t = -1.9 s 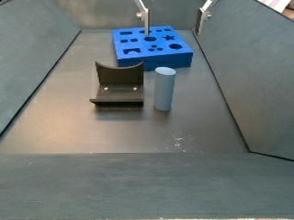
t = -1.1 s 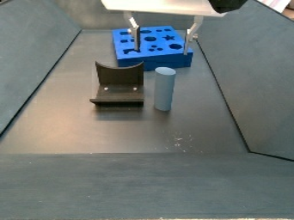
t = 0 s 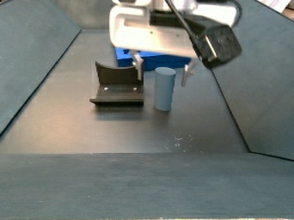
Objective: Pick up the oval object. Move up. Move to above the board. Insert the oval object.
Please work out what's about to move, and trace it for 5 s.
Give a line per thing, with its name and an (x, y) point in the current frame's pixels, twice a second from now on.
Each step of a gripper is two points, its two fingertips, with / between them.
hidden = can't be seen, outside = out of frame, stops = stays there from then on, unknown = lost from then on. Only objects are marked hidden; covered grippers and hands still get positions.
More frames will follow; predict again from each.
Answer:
light blue oval peg: (164, 89) (161, 88) (161, 87) (162, 82) (163, 70) (168, 46) (172, 25) (174, 11) (176, 0) hidden hidden
gripper: (144, 78)/(180, 84) (153, 79)/(169, 82) (153, 79)/(169, 82) (155, 75)/(171, 78) (155, 56)/(173, 58) (158, 34)/(178, 38) outside/(188, 0) outside outside outside outside

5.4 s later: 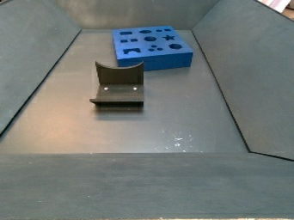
light blue oval peg: hidden (147, 0) (148, 0) (149, 1) (145, 4) (144, 11) (147, 15) (147, 16) (148, 19) (148, 22) (148, 23)
gripper: outside outside outside outside outside (139, 2)/(149, 2) (142, 7)/(152, 7) (143, 9)/(153, 9) (144, 12)/(153, 12) (145, 16)/(154, 15) (144, 17)/(154, 16)

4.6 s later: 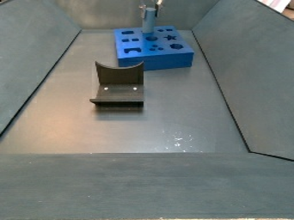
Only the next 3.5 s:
light blue oval peg: (148, 23) (147, 23) (145, 26) (145, 27) (145, 28) (146, 29) stops
gripper: (145, 17)/(154, 16) (144, 17)/(153, 16) (141, 20)/(150, 19) (141, 21)/(150, 20) (142, 21)/(150, 20) (142, 23)/(151, 22) stops

